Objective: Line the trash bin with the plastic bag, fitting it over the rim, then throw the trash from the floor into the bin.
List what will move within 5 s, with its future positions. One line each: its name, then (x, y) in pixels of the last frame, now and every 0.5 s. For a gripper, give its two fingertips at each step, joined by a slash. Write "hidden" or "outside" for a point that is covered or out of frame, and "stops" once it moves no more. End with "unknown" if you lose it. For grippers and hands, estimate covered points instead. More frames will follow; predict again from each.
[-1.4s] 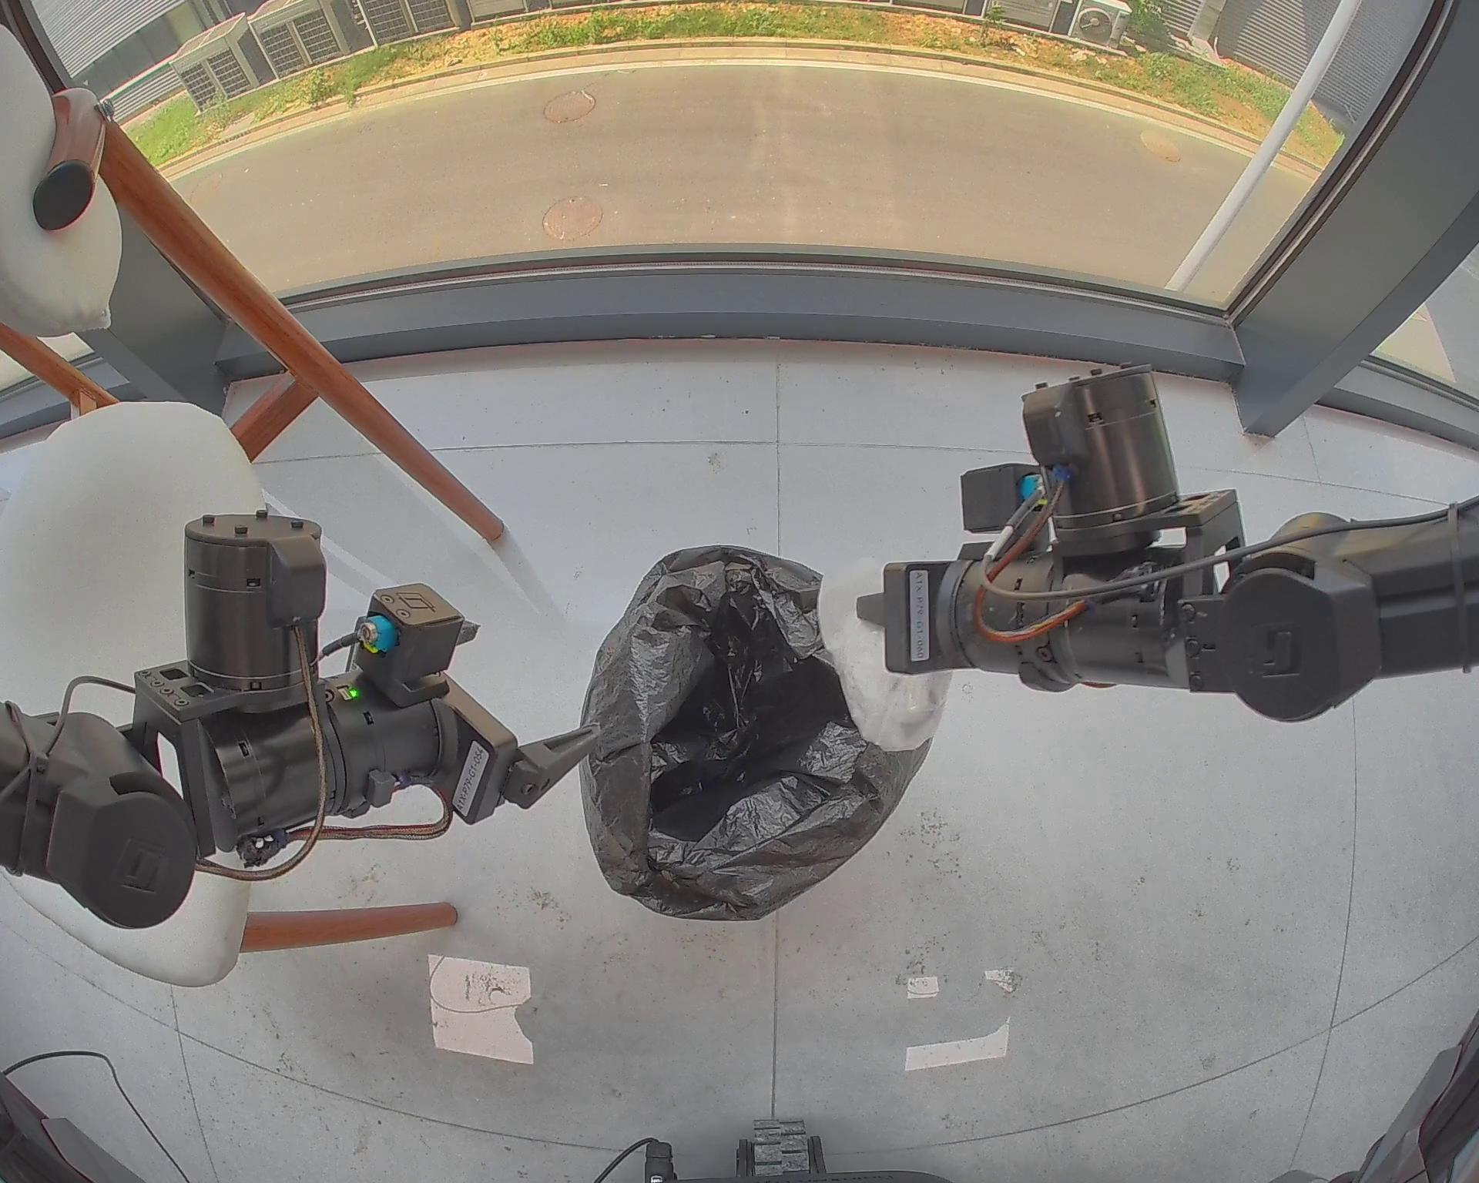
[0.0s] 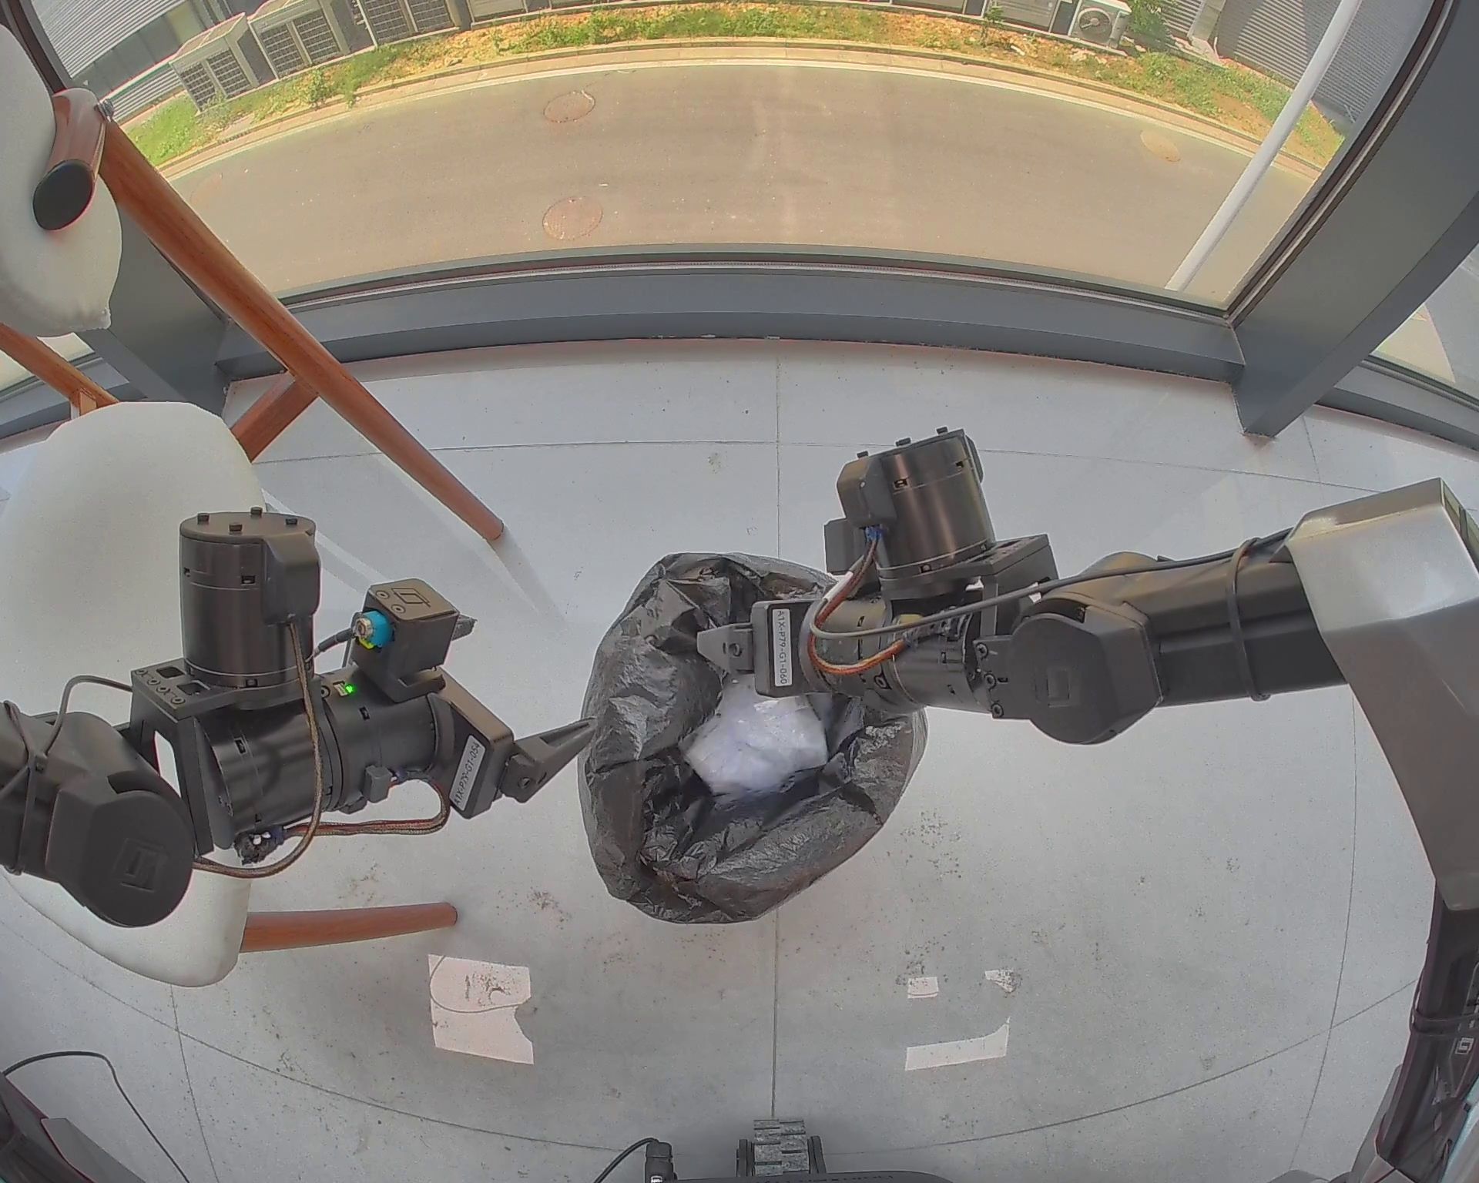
robot's left gripper: (472, 631)/(588, 725) (468, 628)/(585, 724) (401, 699)/(522, 820) (222, 793)/(351, 929) (122, 803)/(251, 909) (59, 832)/(182, 903) (52, 911)/(171, 972) (50, 989)/(166, 1045) (62, 991)/(175, 1051) (78, 999)/(184, 1057) (84, 1003)/(192, 1062)
robot's right gripper: (705, 643)/(825, 635) (756, 564)/(887, 580) (946, 494)/(1068, 530) (1140, 561)/(1238, 596) (1277, 685)/(1356, 699) (1344, 781)/(1413, 780) (1364, 863)/(1428, 854) (1383, 903)/(1444, 884) (1381, 973)/(1448, 935) (1410, 971)/outside (1405, 977)/outside

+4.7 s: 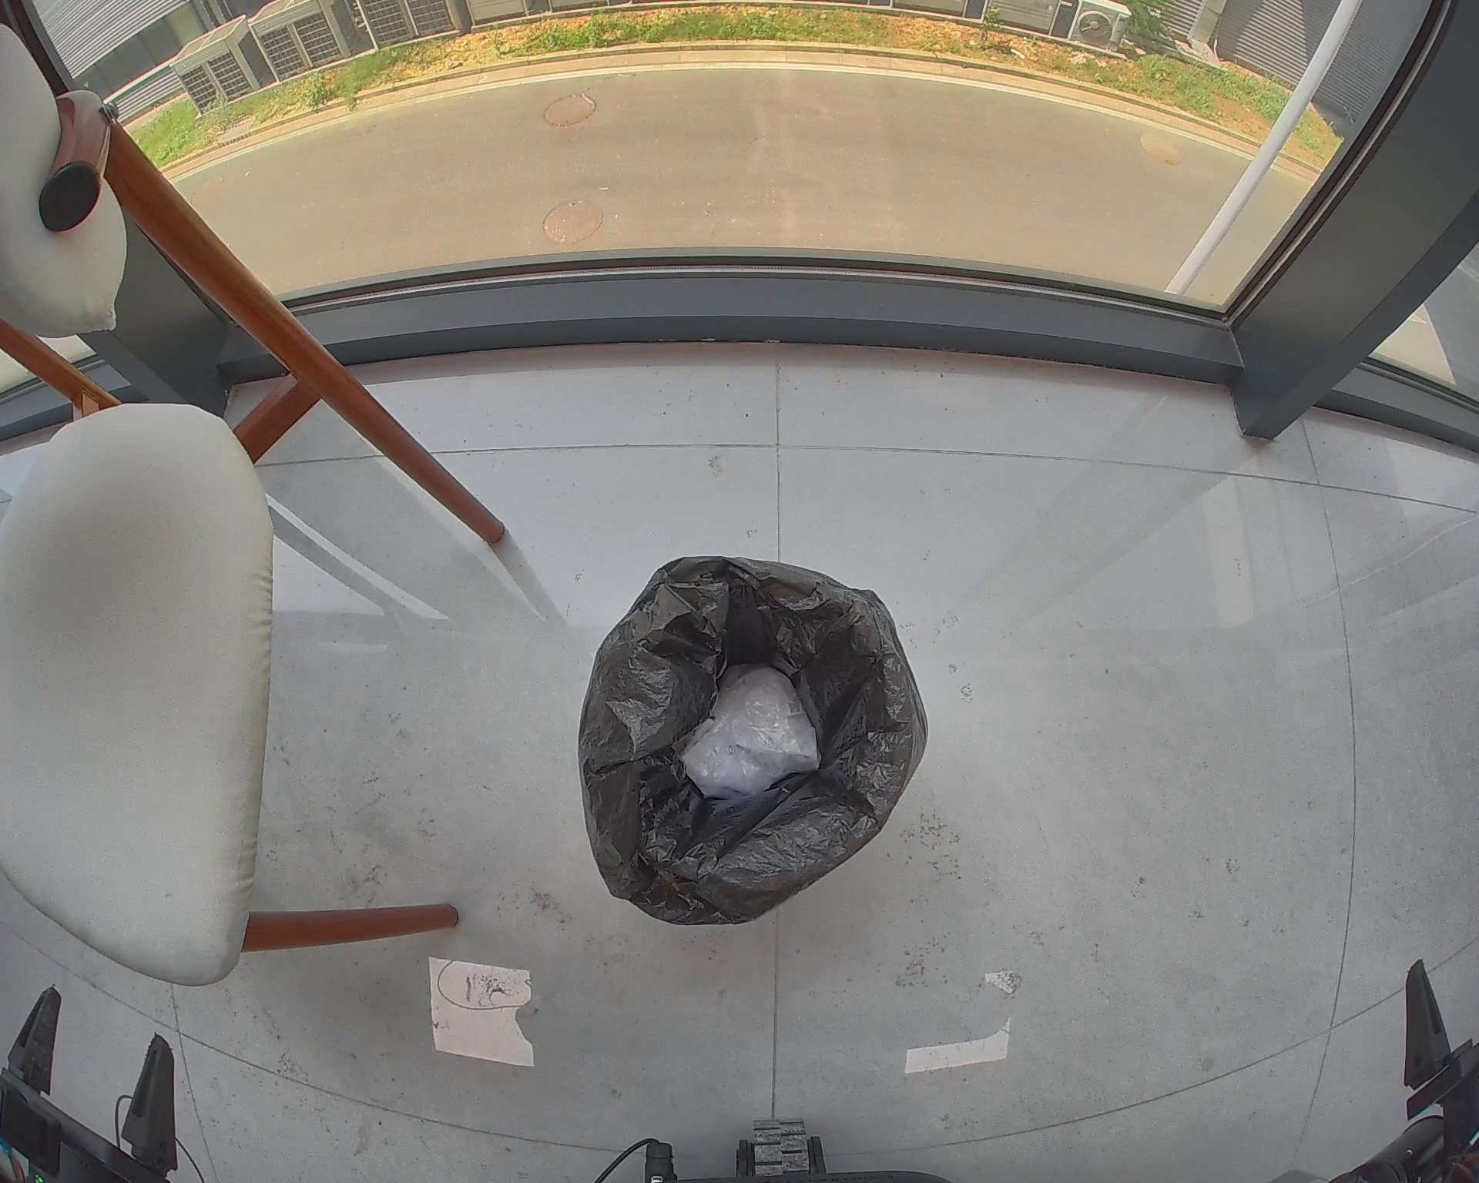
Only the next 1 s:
robot's left gripper: (63, 997)/(166, 1043) (86, 1004)/(195, 1064) (89, 999)/(205, 1072)
robot's right gripper: (1418, 965)/outside (1392, 989)/(1472, 936) (1385, 996)/(1466, 937)

